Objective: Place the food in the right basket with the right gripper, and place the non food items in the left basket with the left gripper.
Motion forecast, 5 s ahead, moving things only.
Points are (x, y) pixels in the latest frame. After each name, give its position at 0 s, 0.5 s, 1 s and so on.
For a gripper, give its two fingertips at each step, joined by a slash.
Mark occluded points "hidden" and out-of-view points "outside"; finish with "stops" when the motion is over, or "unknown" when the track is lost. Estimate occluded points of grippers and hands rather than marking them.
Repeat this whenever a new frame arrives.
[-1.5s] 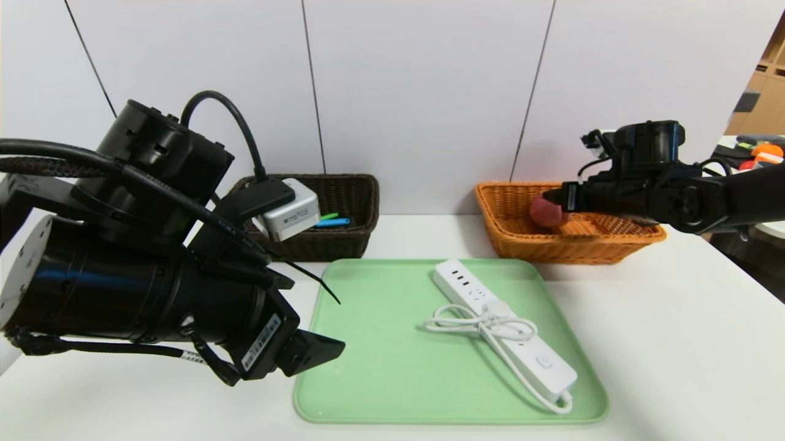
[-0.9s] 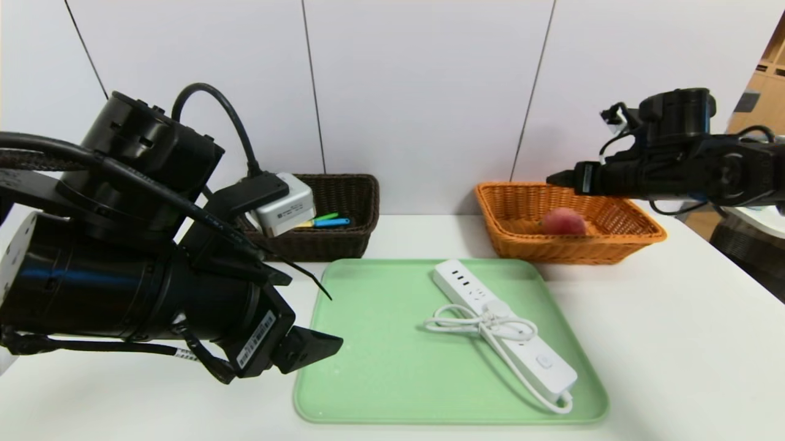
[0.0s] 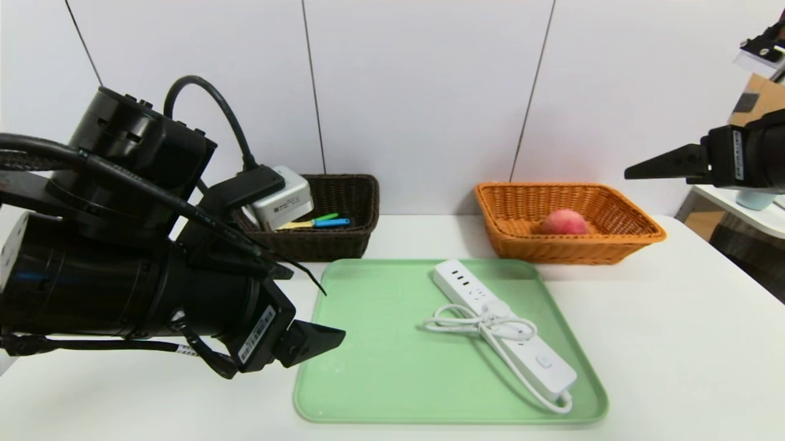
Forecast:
robot's left gripper: (286, 275)/(339, 330) (312, 257)/(366, 306) (335, 256)/(387, 300) (357, 255)/(409, 297) (409, 257)/(455, 312) (431, 273)/(471, 332) (444, 288)/(482, 343) (447, 301)/(484, 355) (455, 300)/(495, 352) (455, 303)/(494, 354) (456, 308)/(490, 352)
robot's right gripper: (632, 166)/(689, 171) (679, 222)/(737, 221) (658, 289)/(712, 281) (613, 283)/(663, 277) stops

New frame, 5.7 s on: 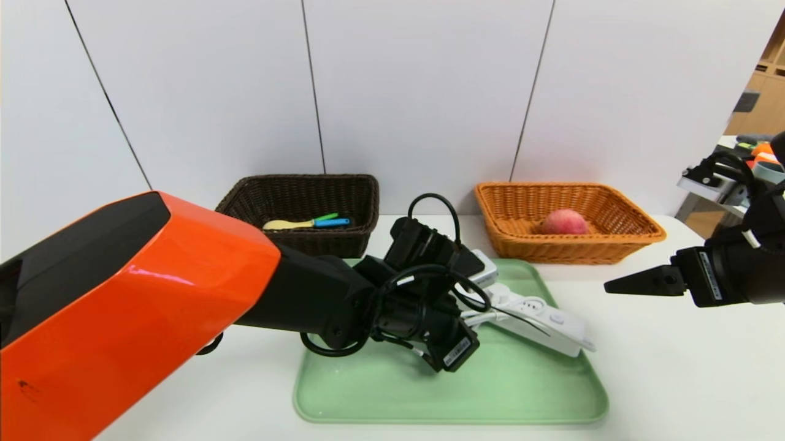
white power strip: (510, 311) (508, 305) (472, 237) (434, 164) (339, 136) (306, 157) (310, 185) (310, 202) (308, 211) stops
robot's left gripper: (470, 328)/(473, 332) (472, 315)/(475, 319) (461, 274)/(464, 278) (413, 187)/(417, 189) (319, 150)/(322, 152) (280, 168)/(283, 170) (288, 192)/(291, 194) (292, 201)/(297, 204) (281, 194)/(304, 209) (271, 175)/(308, 190) (211, 183)/(265, 202)
robot's right gripper: (609, 280)/(658, 274) (611, 283)/(660, 277) (611, 287)/(659, 281) (610, 288)/(658, 282) (610, 288)/(657, 282) (608, 290)/(655, 284) (606, 290)/(653, 285) (606, 290)/(653, 285) (607, 290)/(654, 285) (612, 278)/(659, 273) (644, 262)/(692, 253)

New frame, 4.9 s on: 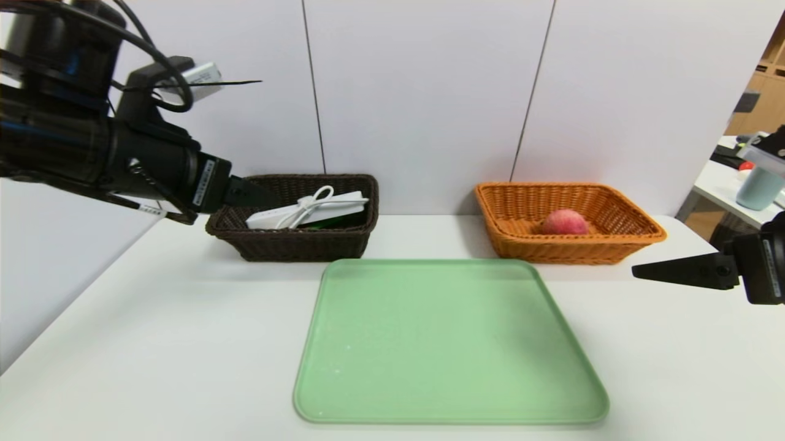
robot's left gripper: (225, 180)/(276, 198) (101, 214)/(173, 235) outside/(82, 294) outside/(37, 342) outside/(20, 405) outside outside outside outside outside outside
robot's right gripper: (638, 263)/(685, 255) (694, 272)/(741, 258) (763, 282)/outside outside outside outside outside outside outside outside outside

